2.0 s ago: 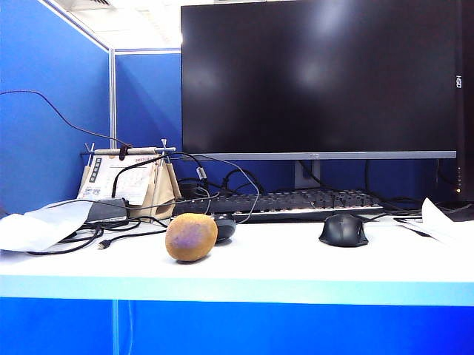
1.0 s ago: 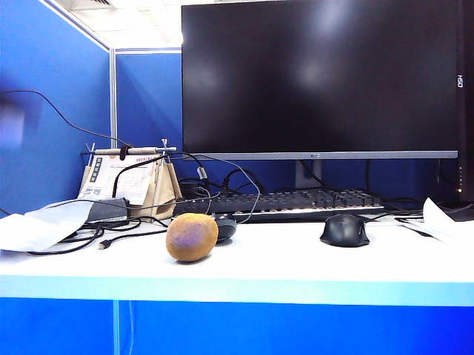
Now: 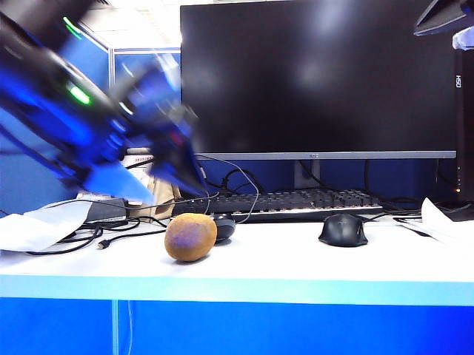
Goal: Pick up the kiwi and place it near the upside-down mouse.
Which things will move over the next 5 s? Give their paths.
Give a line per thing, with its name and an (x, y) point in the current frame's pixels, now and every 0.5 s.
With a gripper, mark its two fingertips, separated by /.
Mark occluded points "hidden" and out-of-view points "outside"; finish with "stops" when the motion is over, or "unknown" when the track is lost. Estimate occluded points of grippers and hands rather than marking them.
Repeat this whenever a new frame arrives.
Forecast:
brown kiwi: (191, 237) (191, 237) (191, 237) (191, 237) (191, 237) (197, 231) (191, 200) (179, 189) (183, 189) (184, 190) (188, 216)
robot's left gripper: (160, 194)/(209, 189) (178, 187)/(226, 189) (177, 217)/(224, 225) (191, 232)/(237, 241) (186, 245)/(232, 256) (198, 244)/(221, 250) (192, 191)/(215, 194) (179, 191)/(201, 197) (184, 193)/(206, 197) (185, 197)/(207, 201) (188, 217)/(210, 222)
robot's right gripper: (421, 24)/(458, 37) (419, 25)/(455, 39) (417, 31)/(453, 44) (416, 35)/(452, 48) (415, 38)/(451, 51) (416, 47)/(452, 59) (416, 40)/(452, 52) (424, 22)/(460, 36) (380, 48)/(410, 65) (424, 38)/(451, 60) (411, 48)/(436, 72)

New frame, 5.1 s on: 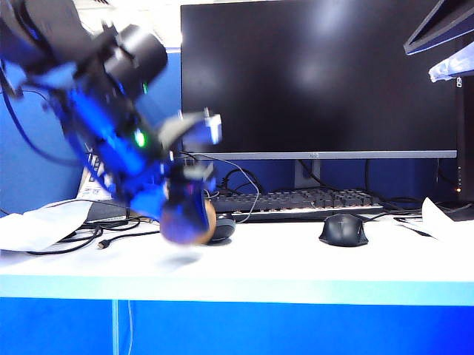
brown kiwi: (188, 220) (207, 213) (196, 232) (190, 238) stops
robot's left gripper: (189, 229)/(211, 234) (208, 220)/(230, 224) (198, 240)/(219, 246) (191, 243)/(216, 250) (174, 204)/(216, 215) (143, 81)/(166, 76) (24, 130)/(52, 126) outside/(1, 203) outside stops
robot's right gripper: (410, 48)/(436, 72) (408, 47)/(433, 73) (409, 50)/(434, 76) (407, 53)/(432, 79) (414, 64)/(441, 86) (430, 72)/(461, 87) outside outside stops

